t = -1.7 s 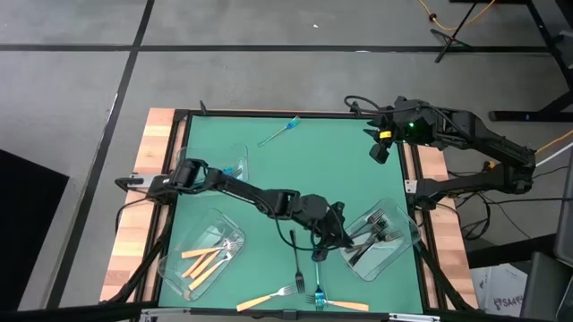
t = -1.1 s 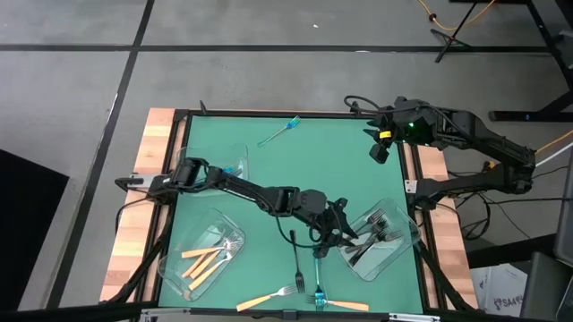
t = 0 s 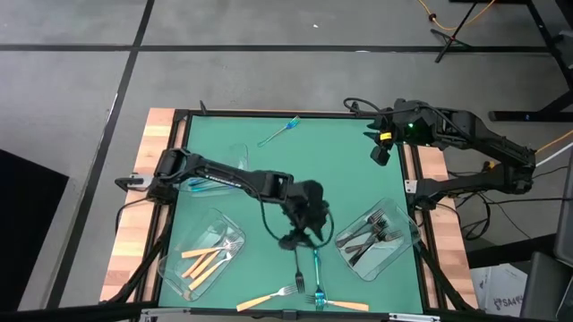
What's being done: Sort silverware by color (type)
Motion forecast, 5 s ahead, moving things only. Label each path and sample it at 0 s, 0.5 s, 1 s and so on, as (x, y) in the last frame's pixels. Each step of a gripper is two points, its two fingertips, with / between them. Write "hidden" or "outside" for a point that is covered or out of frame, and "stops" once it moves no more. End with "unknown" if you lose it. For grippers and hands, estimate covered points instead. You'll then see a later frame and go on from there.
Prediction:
black fork: (297, 263) (297, 263) (297, 263) (297, 263) (297, 263) (298, 263) (302, 260) (320, 249) (339, 239) (352, 231) (357, 227)
robot's left gripper: (324, 243)/(318, 250) (304, 256)/(296, 262) (304, 260)/(296, 265) (302, 259)/(294, 264) (303, 256)/(296, 261) (300, 259)/(297, 261) (297, 261)/(296, 261) (292, 262)/(292, 262) (318, 248)/(318, 248) (352, 236)/(352, 237) (363, 227)/(363, 227)
robot's right gripper: (365, 133)/(367, 128) (365, 133)/(367, 128) (365, 134)/(368, 129) (365, 135)/(368, 130) (363, 142)/(365, 136) (363, 175)/(364, 169) (359, 187)/(360, 181) (359, 188)/(361, 182) (363, 191)/(364, 184) (371, 172)/(373, 165) (375, 158)/(377, 151)

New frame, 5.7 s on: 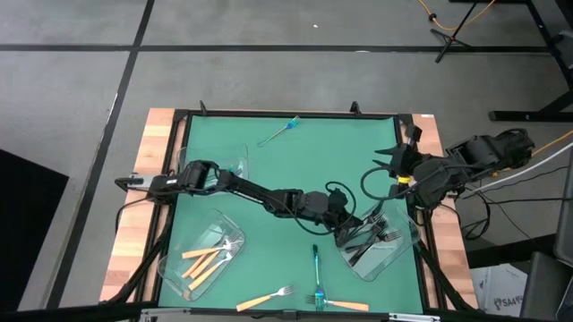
robot's left gripper: (363, 223)/(363, 223) (362, 228)/(362, 228) (361, 228)/(361, 229) (361, 225)/(361, 229) (361, 221)/(361, 225) (361, 235)/(360, 238) (359, 240)/(358, 244) (351, 205)/(349, 214) (313, 122)/(316, 128) (290, 111)/(295, 115) (284, 122)/(289, 127)
robot's right gripper: (373, 161)/(375, 154) (371, 169)/(372, 162) (370, 169)/(372, 162) (370, 169)/(372, 162) (370, 169)/(372, 163) (370, 173)/(371, 166) (368, 173)/(369, 167) (368, 173)/(369, 167) (368, 173)/(369, 167) (363, 174)/(364, 167) (354, 180)/(355, 174)

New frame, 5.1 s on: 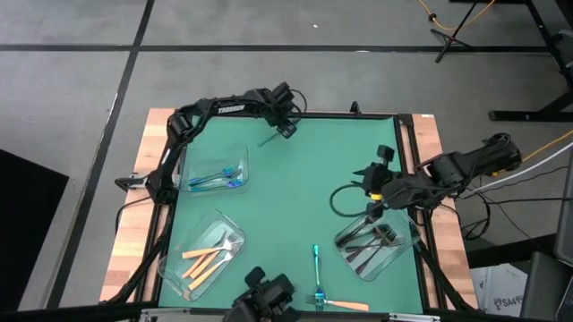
iridescent blue fork: (280, 131) (280, 131) (280, 131) (280, 130) (279, 130) (281, 129) (285, 128) (287, 129) (269, 137) (245, 146) (217, 161)
robot's left gripper: (283, 124)/(288, 128) (283, 129)/(287, 133) (280, 129)/(285, 133) (273, 133)/(277, 137) (274, 135)/(275, 136) (274, 134)/(275, 135) (282, 125)/(283, 126) (281, 132)/(282, 133) (278, 145)/(278, 146) (236, 148)/(237, 149) (209, 162)/(209, 163)
robot's right gripper: (352, 181)/(354, 175) (350, 183)/(351, 177) (350, 183)/(351, 177) (350, 183)/(351, 177) (350, 183)/(351, 177) (350, 183)/(351, 177) (350, 183)/(351, 177) (350, 183)/(351, 177) (350, 187)/(351, 180) (347, 187)/(349, 181) (332, 194)/(333, 188)

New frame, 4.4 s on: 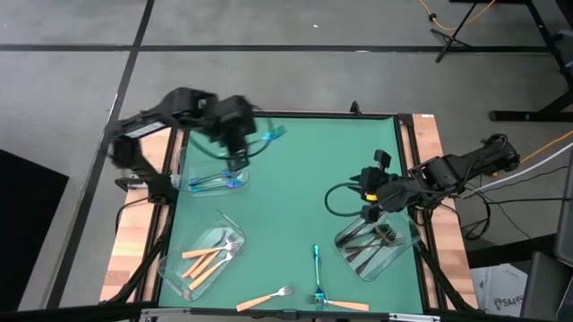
iridescent blue fork: (255, 143) (216, 158) (219, 168) (219, 173) stops
robot's left gripper: (250, 145)/(250, 146) (210, 160)/(210, 161) (212, 173)/(212, 174) (206, 177)/(207, 178) stops
robot's right gripper: (349, 187)/(350, 181) (335, 191)/(337, 185) (325, 203)/(327, 197) (322, 209)/(323, 202) (322, 209)/(323, 203) (321, 211)/(322, 204) (317, 233)/(318, 226) (324, 265)/(324, 258) (318, 287)/(319, 281) (317, 283)/(320, 278) (319, 291)/(323, 287)

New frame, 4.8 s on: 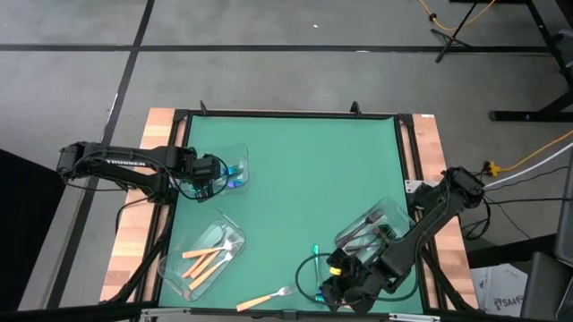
iridescent blue fork: (318, 279) (318, 279) (318, 279) (318, 279) (318, 279) (317, 279) (317, 279) (315, 279) (313, 278) (312, 275) (312, 262)
iridescent blue fork: (318, 279) (318, 279) (318, 279) (318, 279) (318, 279) (317, 279) (317, 279) (313, 279) (309, 279) (305, 279) (304, 279)
robot's left gripper: (205, 175)/(207, 180) (205, 175)/(207, 180) (206, 175)/(208, 180) (207, 175)/(209, 180) (209, 175)/(212, 180) (210, 175)/(212, 180) (210, 175)/(212, 180) (210, 175)/(212, 180) (210, 175)/(212, 180) (211, 175)/(213, 180) (222, 175)/(224, 179)
robot's right gripper: (319, 286)/(323, 283) (316, 296)/(320, 292) (317, 299)/(322, 296) (324, 294)/(329, 291) (321, 284)/(326, 282) (321, 283)/(326, 281) (320, 285)/(325, 282) (322, 284)/(324, 283) (320, 280)/(320, 280) (314, 276)/(314, 276) (313, 260)/(313, 260)

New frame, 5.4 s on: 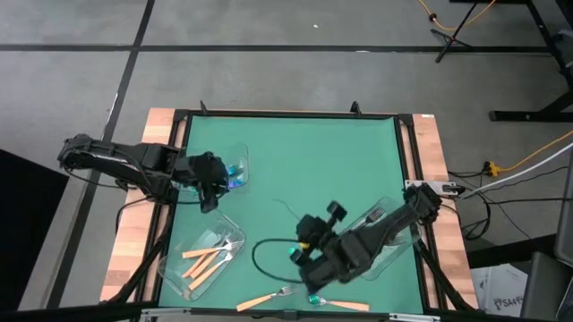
iridescent blue fork: (298, 224) (316, 200) (333, 177) (351, 154) (316, 183) (284, 199) (278, 200) (278, 199) stops
robot's left gripper: (229, 185)/(230, 191) (236, 201)/(235, 207) (240, 201)/(240, 207) (243, 196)/(243, 202) (252, 191)/(251, 198) (269, 194)/(268, 201) (272, 195)/(271, 202) (274, 194)/(273, 202) (278, 193)/(277, 201) (279, 187)/(278, 194) (278, 191)/(278, 191)
robot's right gripper: (303, 223)/(303, 223) (320, 180)/(320, 180) (355, 148)/(355, 148) (357, 157)/(357, 157) (319, 188)/(319, 188) (287, 203)/(287, 203) (280, 205)/(280, 205) (279, 201)/(279, 201) stops

